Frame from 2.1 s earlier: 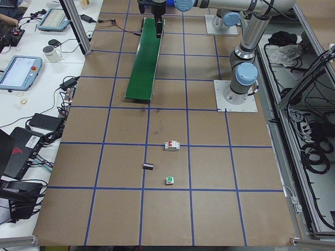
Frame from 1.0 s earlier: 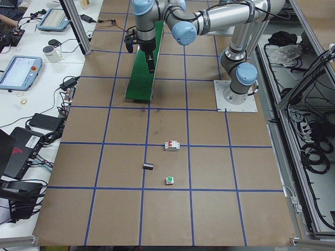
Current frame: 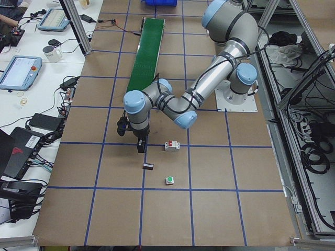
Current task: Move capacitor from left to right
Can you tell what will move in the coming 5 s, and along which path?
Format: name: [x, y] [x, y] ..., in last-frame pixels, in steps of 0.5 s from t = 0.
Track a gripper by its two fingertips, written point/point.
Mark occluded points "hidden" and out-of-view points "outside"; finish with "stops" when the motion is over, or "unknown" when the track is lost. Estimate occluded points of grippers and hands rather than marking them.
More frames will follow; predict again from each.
small dark cylindrical capacitor: [149, 166] [149, 166] [149, 166] [149, 166] [149, 166] [149, 166] [149, 163] [152, 153] [144, 127] [142, 105] [140, 85]
robot's left gripper: [144, 153]/[147, 138] [145, 169]/[149, 154] [144, 170]/[150, 155] [142, 173]/[149, 158] [143, 173]/[148, 160] [145, 170]/[147, 162] [147, 166]/[148, 161] [151, 156]/[151, 151] [137, 122]/[139, 117] [134, 90]/[136, 86] [139, 87]/[140, 83]

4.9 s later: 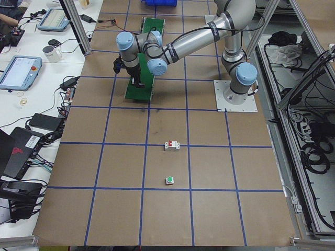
small dark cylindrical capacitor: [140, 85] [140, 83] [140, 80] [140, 78] [141, 75] [142, 71] [143, 66] [144, 61] [145, 57] [146, 53] [147, 48]
robot's left gripper: [139, 87]/[140, 83] [139, 85]/[139, 81] [138, 85]/[139, 82] [136, 79]/[138, 70] [150, 64]/[151, 52] [159, 48]/[159, 38] [159, 45]/[160, 35] stops
robot's right gripper: outside outside outside outside outside outside [160, 14]/[161, 6] [155, 20]/[155, 17] [153, 24]/[154, 21] [153, 23]/[154, 20] [155, 21]/[156, 19]

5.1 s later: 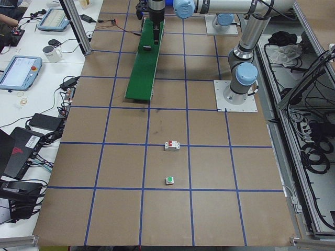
small dark cylindrical capacitor: [147, 48] [148, 44] [148, 40] [149, 36] [150, 33] [151, 30] [152, 26] [153, 23] hidden hidden hidden
robot's right gripper: [156, 22]/[156, 19] [154, 22]/[155, 20] [154, 23]/[155, 21] [154, 23]/[155, 21] [154, 23]/[155, 21] [155, 25]/[155, 22] [154, 25]/[155, 23] [155, 26]/[155, 24] [154, 24]/[155, 23] [151, 9]/[151, 7] outside

